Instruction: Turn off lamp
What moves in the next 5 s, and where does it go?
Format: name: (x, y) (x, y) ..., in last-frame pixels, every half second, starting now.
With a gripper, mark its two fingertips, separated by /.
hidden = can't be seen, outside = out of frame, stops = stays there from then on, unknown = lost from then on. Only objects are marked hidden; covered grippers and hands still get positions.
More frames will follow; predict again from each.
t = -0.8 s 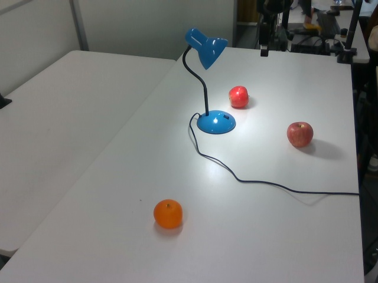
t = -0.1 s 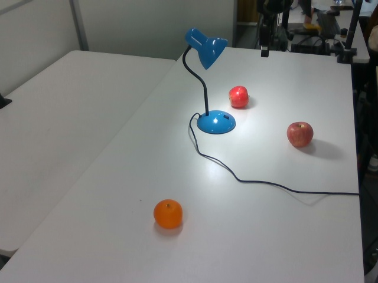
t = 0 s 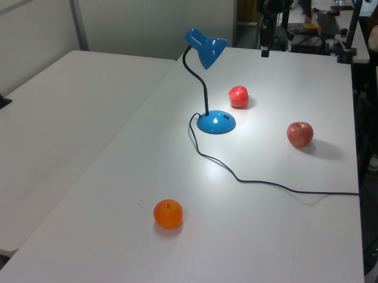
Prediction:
robot gripper: (265, 57)/(265, 55) (266, 63)/(267, 62) (267, 72)/(268, 70) (260, 99)/(260, 98) (246, 115)/(246, 114) (237, 116)/(238, 115) (230, 117)/(231, 116) (230, 118)/(231, 117) (235, 120)/(237, 119) (249, 108)/(250, 107) (261, 79)/(262, 78)

